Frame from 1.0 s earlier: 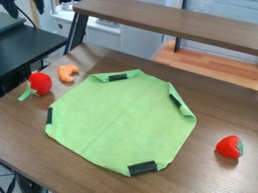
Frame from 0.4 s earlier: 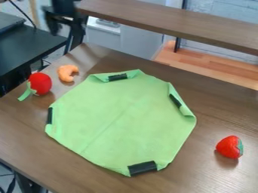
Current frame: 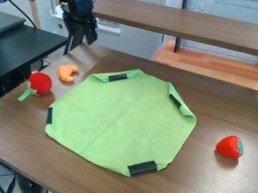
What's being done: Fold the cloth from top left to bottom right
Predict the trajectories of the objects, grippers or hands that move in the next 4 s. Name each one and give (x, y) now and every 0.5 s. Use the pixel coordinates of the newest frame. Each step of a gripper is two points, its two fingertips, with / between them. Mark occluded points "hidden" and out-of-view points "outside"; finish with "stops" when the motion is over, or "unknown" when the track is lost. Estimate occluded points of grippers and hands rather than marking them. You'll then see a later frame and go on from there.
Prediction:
green cloth with black tabs: (121, 120) (121, 120) (121, 120) (121, 120) (122, 120) (123, 121) (123, 122) (121, 129) (119, 136)
black robot gripper: (75, 43)/(90, 44) (90, 47)/(105, 54) (101, 55)/(115, 65) (107, 68)/(117, 76) (112, 77)/(119, 83) (116, 81)/(120, 85) (119, 85)/(122, 87) (127, 114)/(130, 118) (134, 144)/(138, 149)

